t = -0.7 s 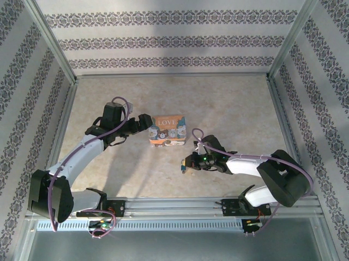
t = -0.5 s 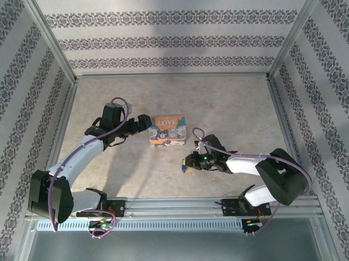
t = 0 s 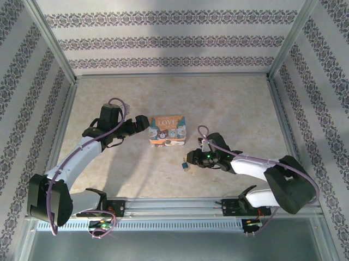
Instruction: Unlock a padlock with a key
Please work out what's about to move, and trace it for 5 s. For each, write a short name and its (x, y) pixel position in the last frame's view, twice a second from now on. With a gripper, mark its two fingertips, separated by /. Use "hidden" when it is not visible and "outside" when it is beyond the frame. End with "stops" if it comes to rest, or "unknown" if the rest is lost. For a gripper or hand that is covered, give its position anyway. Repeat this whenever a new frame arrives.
robot's left gripper: (134, 128)/(148, 122) (122, 123)/(137, 117) (93, 125)/(112, 119) (86, 132)/(107, 126) (95, 131)/(115, 127) (97, 127)/(117, 124) (105, 125)/(124, 124) (107, 122)/(126, 122) (106, 126)/(125, 127) (101, 118)/(120, 117) (101, 119)/(120, 118)
robot's right gripper: (185, 158)/(189, 160) (201, 143)/(207, 144) (222, 126)/(239, 128) (231, 132)/(251, 135) (232, 129)/(251, 132) (228, 123)/(247, 124) (228, 117)/(246, 118) stops

